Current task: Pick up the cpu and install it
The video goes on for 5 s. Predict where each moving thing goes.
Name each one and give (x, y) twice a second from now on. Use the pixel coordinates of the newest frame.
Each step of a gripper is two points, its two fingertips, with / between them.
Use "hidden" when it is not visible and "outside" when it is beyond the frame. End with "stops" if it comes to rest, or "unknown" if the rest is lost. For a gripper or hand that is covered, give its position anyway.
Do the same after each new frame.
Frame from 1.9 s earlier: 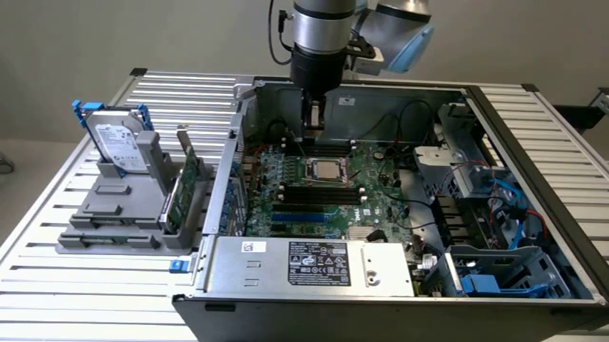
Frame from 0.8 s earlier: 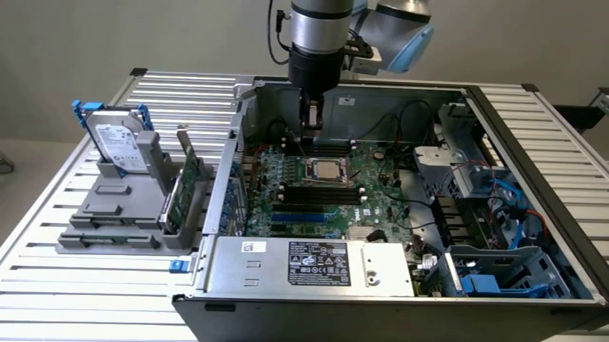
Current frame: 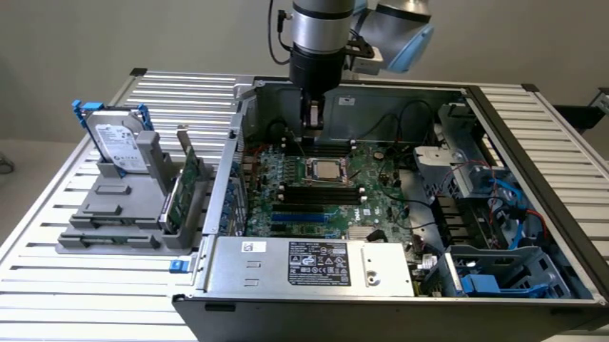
gripper: (308, 143)/(308, 143) (320, 143)/(320, 143) (332, 143)/(332, 143) (345, 144)/(345, 143) (358, 144)/(357, 144) (363, 146)/(363, 146) (373, 147)/(373, 146) (381, 148)/(381, 148) (381, 151)/(381, 150) (379, 153)/(379, 153) (373, 152)/(373, 152)

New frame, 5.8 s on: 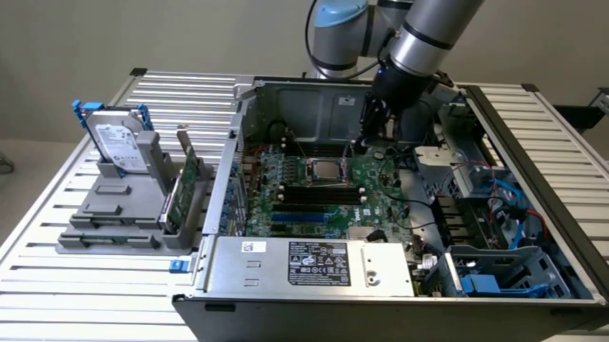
metal CPU socket lever: (345, 164) (343, 165) (341, 165) (339, 165) (336, 166) (333, 167) (331, 168) stops
gripper: (360, 151)/(360, 151) (353, 151)/(353, 151) (346, 151)/(346, 150) (338, 152)/(338, 152) (329, 154)/(329, 154) (321, 155)/(321, 154) (315, 156)/(315, 155) (307, 154)/(307, 154) (305, 152)/(305, 152) (307, 155)/(307, 155) (308, 158)/(308, 158)

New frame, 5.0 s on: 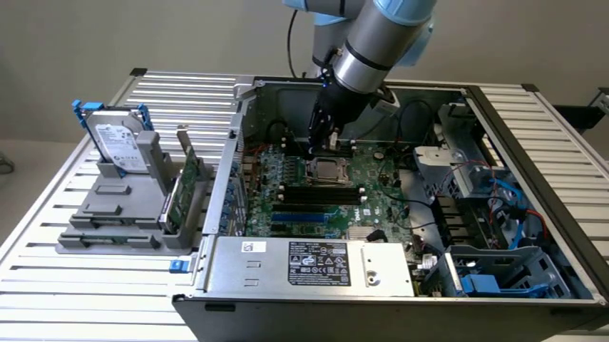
gripper: (308, 158)/(308, 158) (308, 162)/(308, 162) (309, 163)/(309, 163) (310, 164)/(309, 164) (309, 166)/(309, 166) (309, 168)/(309, 168) (308, 167)/(308, 166) (306, 165)/(306, 165) (302, 165)/(302, 165) (298, 164)/(298, 164) (296, 161)/(296, 161)

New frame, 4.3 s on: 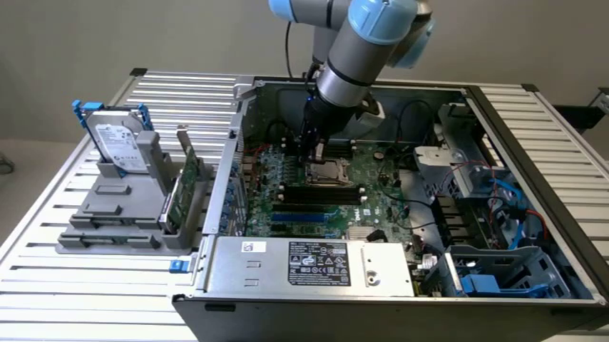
gripper: (300, 165)/(300, 165) (297, 163)/(297, 162) (295, 158)/(295, 158) (293, 156)/(293, 155) (293, 155)/(293, 155) (293, 155)/(293, 155) (293, 155)/(293, 155) (288, 155)/(288, 155) stops

